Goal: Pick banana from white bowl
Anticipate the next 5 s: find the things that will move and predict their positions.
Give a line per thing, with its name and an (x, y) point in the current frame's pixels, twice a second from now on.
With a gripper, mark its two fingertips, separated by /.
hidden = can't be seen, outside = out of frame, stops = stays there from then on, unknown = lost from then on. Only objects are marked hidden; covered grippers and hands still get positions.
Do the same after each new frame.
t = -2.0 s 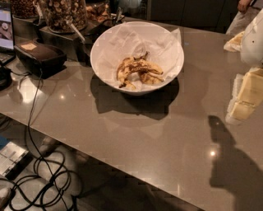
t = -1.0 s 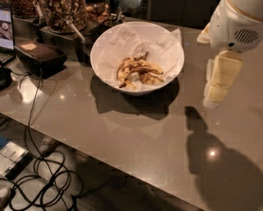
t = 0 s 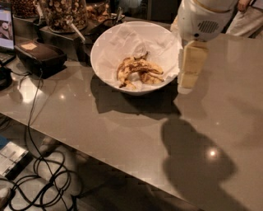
robot gripper: (184, 92)/(171, 30) (172, 84)/(159, 24) (169, 82)/(157, 23) (161, 75)/(148, 20) (155, 68)/(140, 16) (155, 67)/(141, 19) (155, 67)/(142, 25) (147, 68)/(138, 32) (141, 67)/(135, 40) (140, 69)/(135, 43) (140, 72)/(135, 48)

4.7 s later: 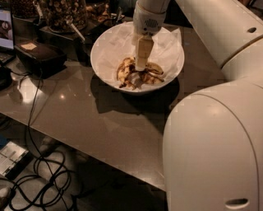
robot gripper: (140, 70)/(134, 44) (140, 73)/(135, 49) (140, 75)/(136, 52) (140, 75)/(136, 54) (139, 73)/(136, 57) (139, 74)/(136, 58) (139, 76)/(136, 59) (138, 78)/(135, 60) (138, 75)/(136, 63) (140, 75)/(138, 65) (140, 73)/(139, 65)

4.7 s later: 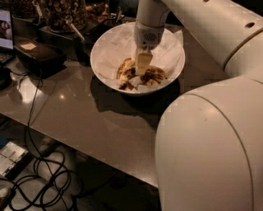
brown-spotted banana: (141, 72) (141, 71) (141, 69) (141, 68) (141, 67) (135, 66) (133, 63) (121, 66) (109, 68) (97, 69) (84, 70)
robot gripper: (140, 75)/(138, 66) (140, 72)/(139, 64) (141, 70)/(139, 63) (141, 68)/(140, 61) (140, 67)/(139, 60) (134, 66)/(133, 59) (131, 64)/(130, 57) (120, 66)/(119, 59) (109, 68)/(107, 60) (97, 69)/(95, 61) (85, 70)/(83, 62)

